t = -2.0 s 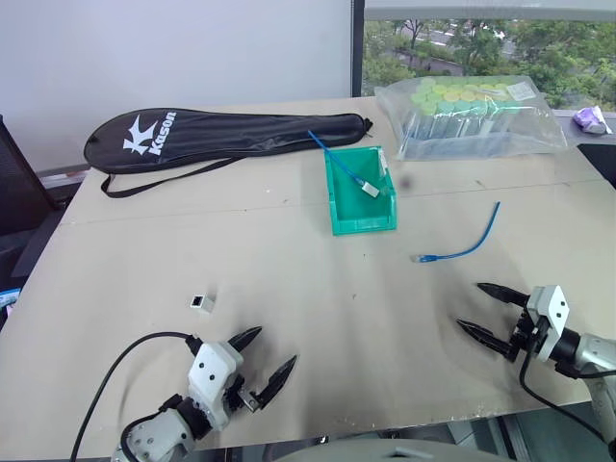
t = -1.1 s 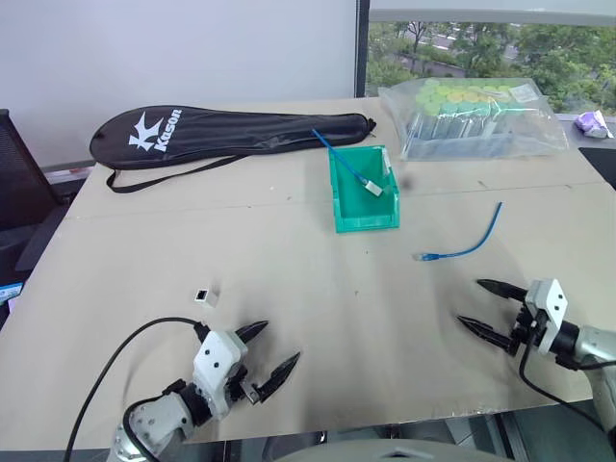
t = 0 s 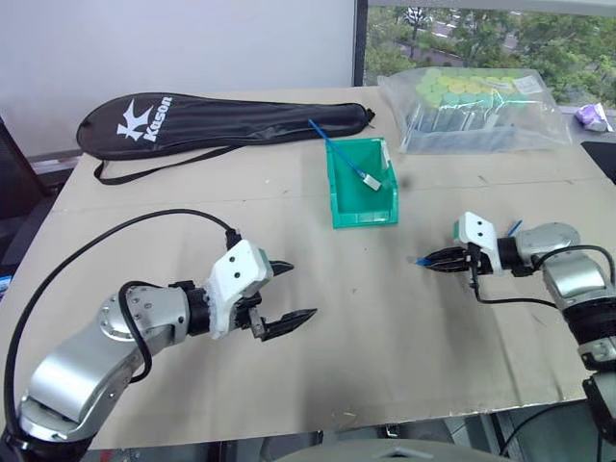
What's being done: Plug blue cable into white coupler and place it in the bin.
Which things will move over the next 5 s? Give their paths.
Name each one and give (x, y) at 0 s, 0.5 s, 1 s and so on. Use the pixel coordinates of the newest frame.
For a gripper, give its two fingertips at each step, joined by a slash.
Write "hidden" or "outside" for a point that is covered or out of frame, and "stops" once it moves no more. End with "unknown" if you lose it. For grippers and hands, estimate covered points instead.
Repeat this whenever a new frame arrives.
blue network cable: (476, 252) (419, 267) (410, 267) (411, 267) (411, 267) (415, 256) (434, 253) (449, 240) (471, 216) (466, 209) (450, 207)
left gripper: (295, 267)/(318, 309) (294, 259)/(312, 303) (330, 259)/(337, 298) (344, 266)/(348, 295) (349, 267)/(352, 287) (363, 275)/(366, 280) (399, 273)/(401, 276) (404, 262)/(409, 269) (391, 242)/(402, 260) (292, 187)/(321, 205) (178, 300)/(217, 301)
right gripper: (423, 266)/(423, 259) (359, 284)/(360, 257) (397, 309)/(411, 269) (424, 322)/(443, 280) (429, 321)/(449, 276) (421, 304)/(437, 270) (404, 266)/(410, 259) (409, 247)/(414, 244) (421, 227)/(426, 223) (408, 230)/(413, 224) (392, 233)/(398, 227)

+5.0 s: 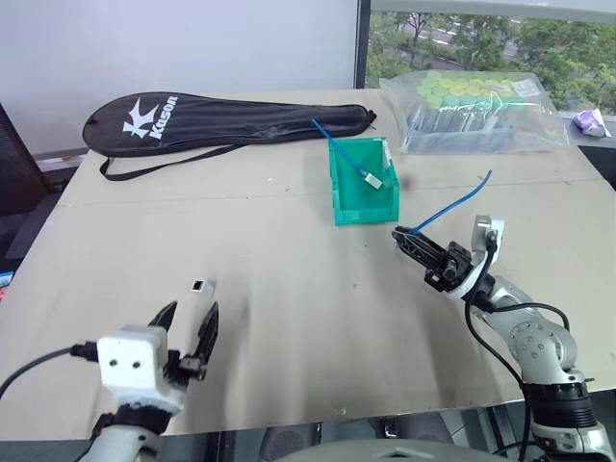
blue network cable: (449, 207) (454, 208) (459, 208) (444, 201) (414, 188) (406, 179) (398, 175) (391, 183) (383, 192) (375, 198) (381, 192)
white coupler: (200, 290) (200, 290) (201, 290) (267, 272) (368, 242) (371, 243) (368, 242) (363, 248) (359, 255) stops
left gripper: (177, 300)/(217, 301) (185, 293)/(218, 294) (193, 289)/(214, 288) (262, 268)/(277, 271) (366, 237)/(374, 247) (368, 238)/(377, 247) (367, 237)/(377, 246) (363, 243)/(373, 252) (359, 250)/(370, 260) stops
right gripper: (392, 233)/(398, 227) (395, 232)/(401, 226) (399, 231)/(405, 225) (390, 236)/(395, 230) (370, 245)/(375, 236) (364, 235)/(368, 228) (359, 232)/(364, 224) (352, 237)/(357, 230) (347, 246)/(352, 239) (343, 249)/(347, 242) (345, 245)/(350, 237)

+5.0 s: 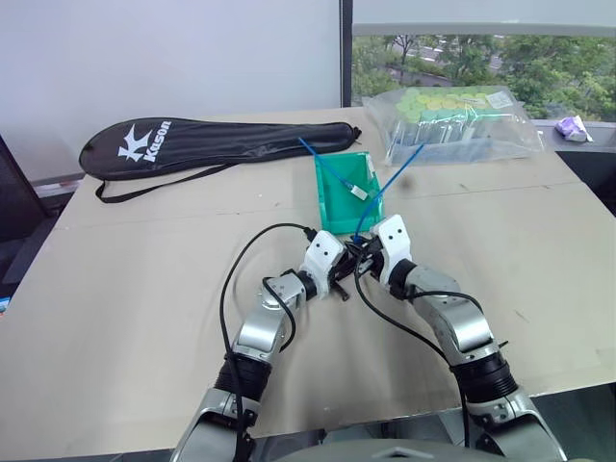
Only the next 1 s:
blue network cable: (381, 192) (368, 191) (378, 184)
white coupler: (358, 255) (346, 257) (353, 248)
left gripper: (356, 249)/(366, 258) (344, 246)/(368, 271) (283, 244)/(310, 273)
right gripper: (346, 244)/(350, 237) (333, 245)/(340, 237) (343, 234)/(348, 226)

